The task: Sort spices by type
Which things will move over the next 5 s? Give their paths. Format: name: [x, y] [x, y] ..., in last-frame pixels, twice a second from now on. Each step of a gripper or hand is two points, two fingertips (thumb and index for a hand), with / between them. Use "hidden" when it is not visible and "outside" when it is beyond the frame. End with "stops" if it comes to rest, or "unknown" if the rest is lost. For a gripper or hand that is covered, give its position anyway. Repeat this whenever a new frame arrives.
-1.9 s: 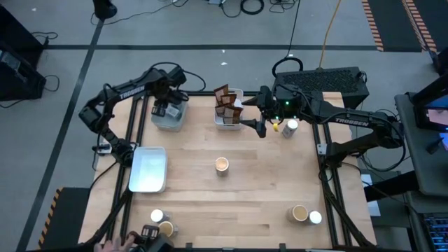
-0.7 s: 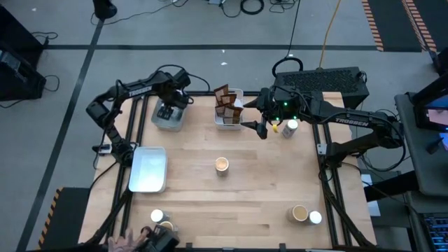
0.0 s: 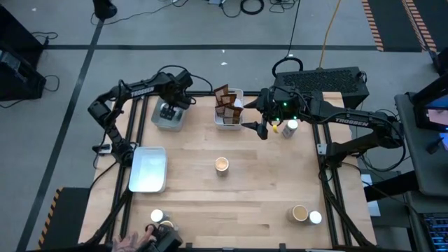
white-capped spice jar: [170, 111] [169, 111] [169, 111] [169, 111] [169, 111] [170, 111] [171, 111] [170, 111] [169, 110] hidden [202, 78]
human hand: [151, 228]/[136, 233] [158, 234]/[141, 236] [160, 233]/[145, 236] [166, 237]/[151, 238] [167, 236]/[155, 236] [168, 236]/[155, 235] [165, 238]/[155, 235] [162, 240]/[153, 238] [156, 243]/[143, 243] outside outside
robot's left gripper: [177, 101]/[172, 113] [181, 106]/[175, 117] [180, 106]/[173, 117] [183, 108]/[175, 118] [181, 111]/[172, 120] [182, 111]/[173, 120] [179, 116]/[173, 122] [179, 115]/[173, 121] [177, 106]/[172, 113] [182, 95]/[180, 104] [200, 72]/[203, 83]
robot's right gripper: [241, 123]/[244, 108] [241, 123]/[244, 107] [241, 123]/[244, 107] [241, 123]/[244, 107] [241, 123]/[244, 107] [241, 124]/[244, 108] [242, 124]/[244, 108] [242, 124]/[244, 108] [242, 124]/[244, 108] [240, 122]/[242, 105] [236, 115]/[238, 97]

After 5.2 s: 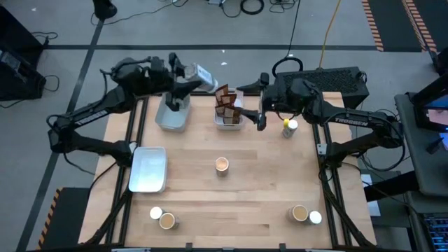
white-capped spice jar: [202, 78] [218, 87] [227, 89] [230, 90] [230, 90] [228, 96] [230, 109] [234, 124] [237, 129] stops
robot's left gripper: [202, 71]/[202, 82] [223, 83]/[220, 96] [229, 82]/[227, 94] [230, 81]/[228, 93] [231, 83]/[229, 95] [230, 78]/[225, 95] [210, 69]/[207, 82] [223, 110]/[223, 121] [237, 121]/[235, 134] [239, 123]/[239, 137] [241, 124]/[241, 137]
robot's right gripper: [235, 108]/[237, 90] [235, 110]/[233, 91] [234, 108]/[234, 88] [234, 105]/[234, 90] [234, 103]/[234, 93] [232, 106]/[232, 97] [233, 119]/[233, 110] [240, 132]/[240, 123] [243, 136]/[243, 127] stops

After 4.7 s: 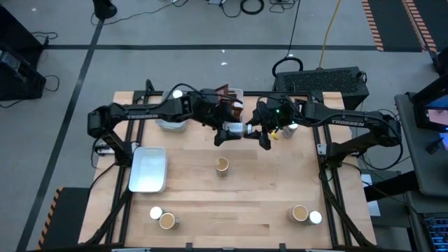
white-capped spice jar: [237, 129] [237, 129] [235, 121] [231, 103] [230, 95] [232, 100] [232, 100] [232, 101] [232, 109] [232, 118] [233, 122]
robot's left gripper: [241, 123]/[241, 138] [241, 126]/[241, 135] [239, 122]/[239, 131] [238, 97]/[237, 106] [232, 88]/[230, 96] [234, 93]/[234, 101] [234, 92]/[234, 100] [235, 92]/[235, 101] [233, 94]/[234, 106] [233, 101]/[233, 114] [236, 109]/[235, 121]
robot's right gripper: [243, 136]/[244, 127] [244, 136]/[244, 127] [246, 135]/[246, 125] [250, 125]/[250, 114] [243, 106]/[244, 95] [236, 109]/[235, 99] [233, 103]/[233, 94] [231, 104]/[231, 98] [231, 113]/[231, 106] [233, 123]/[233, 116] [233, 127]/[233, 121]

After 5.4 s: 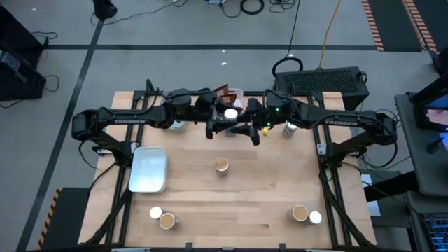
white-capped spice jar: [230, 122] [230, 122] [223, 119] [210, 113] [190, 109] [177, 109] [171, 109] [169, 109] stops
robot's left gripper: [238, 109]/[237, 123] [238, 110]/[237, 122] [238, 112]/[237, 121] [225, 103]/[225, 111] [193, 100]/[196, 107] [176, 96]/[183, 100] [170, 94]/[178, 97] [165, 100]/[173, 102] [166, 105]/[174, 107] [169, 106]/[176, 108] [168, 102]/[178, 105]
robot's right gripper: [231, 128]/[231, 122] [230, 128]/[231, 121] [230, 128]/[231, 120] [241, 122]/[242, 111] stops

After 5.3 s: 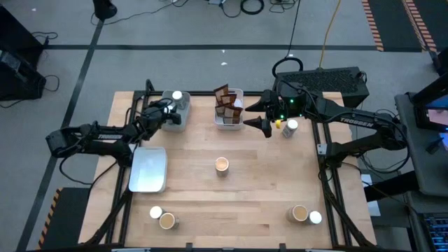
robot's left gripper: [168, 102]/[178, 105] [170, 92]/[180, 95] [167, 96]/[178, 97] [170, 107]/[181, 108] [167, 104]/[178, 105] [165, 105]/[176, 106] [165, 110]/[175, 112] [167, 109]/[175, 110] [169, 106]/[176, 110] [169, 99]/[174, 106] [171, 98]/[171, 107]

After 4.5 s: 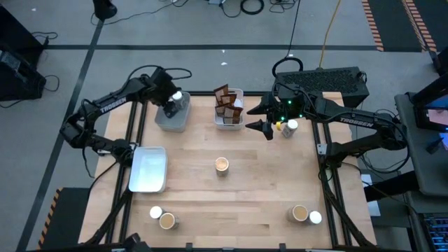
human hand: outside [129, 244]/[116, 248] [132, 241]/[118, 248] [131, 239]/[117, 248] [130, 236]/[117, 247] [128, 232]/[116, 246] [128, 237]/[115, 250] outside outside outside outside
robot's left gripper: [169, 99]/[174, 106] [171, 98]/[171, 107] [170, 100]/[169, 109] [170, 100]/[168, 109] [168, 95]/[167, 108] [168, 89]/[168, 103] [169, 82]/[171, 96] [209, 101]/[210, 116] [254, 107]/[256, 122] [280, 113]/[281, 128] [271, 115]/[271, 131]
robot's right gripper: [245, 125]/[247, 114] [245, 125]/[247, 114] [245, 125]/[247, 114] [245, 125]/[247, 114] [246, 126]/[248, 115] [246, 126]/[248, 115] [246, 126]/[248, 116] [251, 130]/[252, 120] [277, 129]/[282, 120] [293, 125]/[300, 118] [294, 125]/[301, 117]

